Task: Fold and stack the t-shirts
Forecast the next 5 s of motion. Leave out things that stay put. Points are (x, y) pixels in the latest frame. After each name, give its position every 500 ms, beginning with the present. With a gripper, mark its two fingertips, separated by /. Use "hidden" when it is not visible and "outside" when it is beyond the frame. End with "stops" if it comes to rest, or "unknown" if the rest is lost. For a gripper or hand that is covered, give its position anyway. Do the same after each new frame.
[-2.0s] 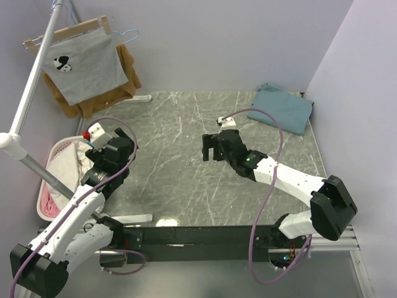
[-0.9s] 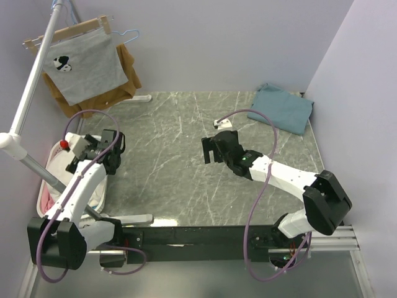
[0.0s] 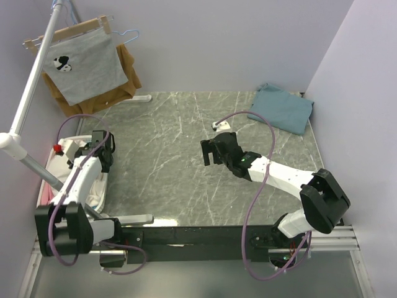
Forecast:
white t-shirt with red print: (74, 174) (135, 165) (195, 155) (202, 160) (204, 160) (203, 158) (204, 153) (217, 151) (213, 159) (187, 148) (195, 140)
robot's left gripper: (81, 172)/(81, 172) (128, 113)/(128, 113) (199, 144)/(204, 145) (157, 139)/(177, 135) (150, 153)/(168, 147) (142, 152)/(161, 143) (141, 152)/(159, 144) (137, 145)/(155, 136) (138, 144)/(156, 135) (149, 150)/(167, 144) (155, 158)/(174, 153)
robot's right gripper: (205, 155)/(224, 150) (211, 153)/(230, 149) (238, 138)/(259, 143) (216, 159)/(236, 155) (190, 177)/(206, 163) (205, 173)/(213, 165) (211, 139)/(211, 139) (239, 107)/(239, 107) (206, 124)/(206, 124) (210, 111)/(210, 111) (219, 103)/(219, 103)

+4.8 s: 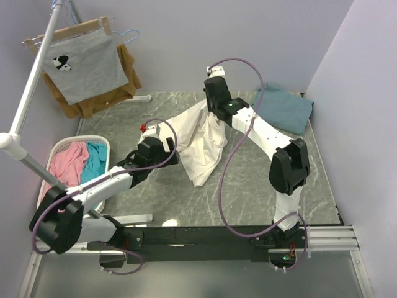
white t-shirt with red print: (194, 140) (198, 141) (202, 142) (205, 143) (200, 142) (194, 139) (195, 139) (195, 140) (198, 138) (198, 142) (219, 156)
robot's left gripper: (159, 158)/(178, 154) (154, 153)/(172, 146) (159, 141)/(169, 136) (163, 135)/(163, 135) (153, 92)/(153, 92) (154, 95)/(154, 95) (154, 96)/(154, 96) (151, 100)/(151, 100) (121, 89)/(121, 89) (101, 79)/(102, 79) (72, 87)/(74, 87)
robot's right gripper: (215, 101)/(215, 101) (221, 108)/(221, 108) (225, 111)/(225, 111) (227, 114)/(231, 114) (230, 131)/(250, 131) (215, 144)/(234, 141) (205, 159)/(220, 157) (222, 144)/(222, 144) (272, 121)/(272, 121) (284, 124)/(284, 124) (306, 118)/(306, 118)

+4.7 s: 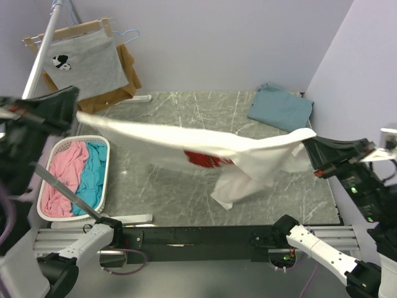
white t-shirt with red print: (208, 154) (229, 158) (244, 159) (234, 147) (237, 144) (238, 143) (238, 143) (239, 145) (229, 149) (207, 161) (204, 177)
robot's left gripper: (75, 84)/(77, 84) (123, 93)/(131, 94) (175, 144)/(187, 146) (195, 153)/(208, 159) (203, 167)/(217, 175) (203, 167)/(215, 173) (209, 162)/(220, 168) (218, 165)/(218, 165) (190, 123)/(190, 123) (130, 130)/(130, 130) (133, 121)/(133, 121)
robot's right gripper: (300, 130)/(300, 130) (272, 110)/(272, 110) (241, 104)/(241, 104) (247, 86)/(247, 86) (248, 83)/(248, 83) (253, 82)/(253, 82) (255, 82)/(255, 82) (256, 83)/(256, 83) (277, 99)/(277, 99) (295, 123)/(295, 123) (279, 94)/(281, 93)

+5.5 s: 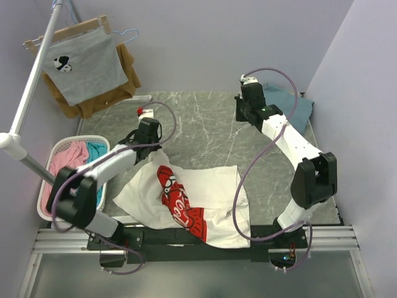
white t-shirt with red print: (186, 200) (185, 198) (184, 198) (184, 198) (185, 197) (192, 184) (198, 158) (198, 143) stops
robot's left gripper: (154, 143)/(154, 143) (155, 137)/(155, 137) (156, 137)/(156, 137) (156, 137)/(156, 137) (156, 137)/(156, 137) (154, 134)/(154, 134) (152, 117)/(152, 117) (144, 114)/(150, 114) (134, 112)/(138, 112) (136, 111)/(136, 111) (136, 105)/(136, 105)
robot's right gripper: (239, 114)/(239, 114) (231, 153)/(234, 153) (231, 168)/(235, 169) (235, 166)/(241, 167) (234, 168)/(234, 168) (253, 143)/(253, 143) (256, 110)/(256, 110) (256, 98)/(256, 98) (253, 101)/(253, 101) (253, 103)/(253, 103) (256, 100)/(256, 100)

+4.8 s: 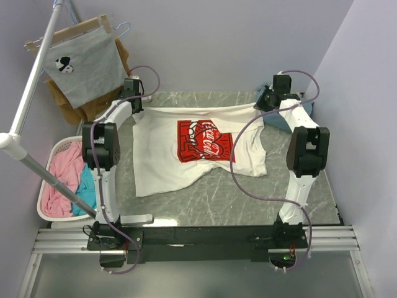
white t-shirt with red print: (196, 145) (196, 145) (195, 152) (195, 151) (194, 153) (194, 154) (194, 154) (192, 148) stops
robot's left gripper: (135, 110)/(135, 110) (141, 116)/(141, 116) (138, 140)/(138, 140) (131, 133)/(131, 133) (128, 142)/(136, 142) (127, 119)/(141, 116) (146, 137)/(157, 135) (145, 127)/(155, 126) (139, 126)/(154, 123) (140, 167)/(154, 161) (138, 177)/(151, 169)
robot's right gripper: (255, 107)/(255, 107) (255, 104)/(255, 104) (256, 121)/(256, 121) (262, 103)/(262, 103) (260, 133)/(260, 133) (261, 106)/(270, 112) (244, 125)/(252, 130) (243, 120)/(251, 124) (261, 111)/(272, 117) (260, 161)/(271, 168) (251, 167)/(262, 172)

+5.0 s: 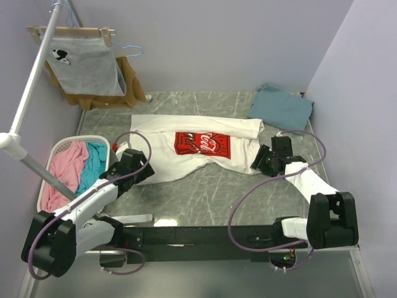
robot's left gripper: (138, 177)/(151, 169) (138, 181)/(152, 174) (139, 178)/(153, 171) (139, 175)/(154, 169) (140, 173)/(155, 167) (140, 173)/(155, 167) (140, 173)/(155, 167) (141, 172)/(155, 167) (138, 171)/(154, 165) (139, 168)/(155, 162) (140, 168)/(155, 162)
robot's right gripper: (251, 167)/(262, 172) (249, 170)/(249, 170) (240, 126)/(240, 126) (225, 110)/(234, 114) (245, 119)/(258, 122) (248, 133)/(260, 134) (247, 135)/(255, 136) (250, 136)/(250, 136) (251, 134)/(251, 134) (248, 159)/(250, 160) (246, 144)/(246, 144)

